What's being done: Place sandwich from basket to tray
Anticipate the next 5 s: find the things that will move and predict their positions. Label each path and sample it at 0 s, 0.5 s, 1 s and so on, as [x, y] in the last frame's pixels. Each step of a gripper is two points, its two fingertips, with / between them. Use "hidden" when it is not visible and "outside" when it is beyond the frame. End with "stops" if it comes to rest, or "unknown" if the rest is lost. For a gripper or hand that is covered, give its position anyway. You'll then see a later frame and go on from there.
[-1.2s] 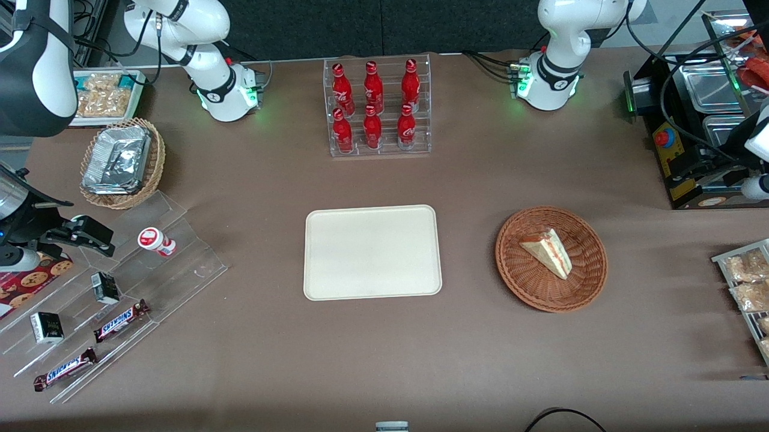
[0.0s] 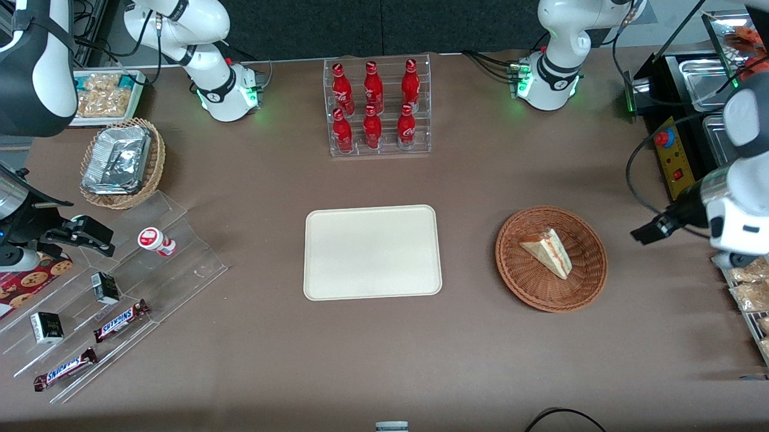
triangular sandwich: [548, 252] [548, 252] [548, 252] [548, 253] [548, 255] [538, 262] [469, 262] [401, 258] [378, 254] stops
right gripper: [640, 242]/[633, 232] [605, 250]/[605, 237] [570, 257]/[577, 242] [542, 262]/[555, 246] [542, 259]/[555, 248] [532, 263]/[545, 253] [462, 262]/[478, 258] [391, 260]/[410, 258] [368, 256]/[387, 255] [420, 252]/[433, 247] [478, 248]/[484, 239]

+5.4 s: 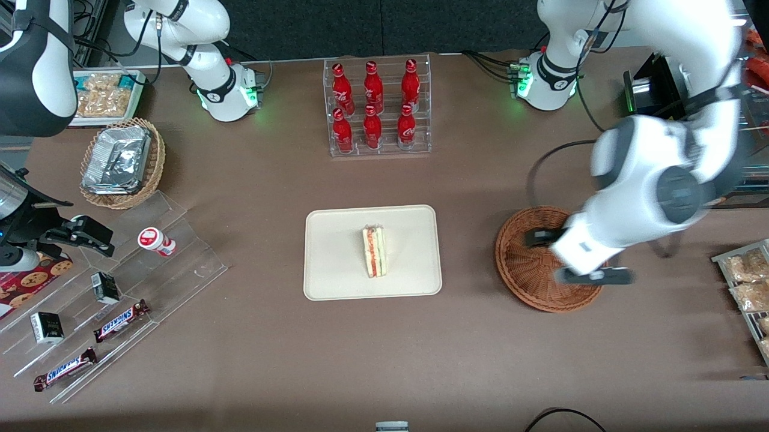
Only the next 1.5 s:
right gripper: [529, 245]/[529, 233] [574, 225]/[574, 211] [620, 204]/[620, 190] [656, 188]/[656, 173]

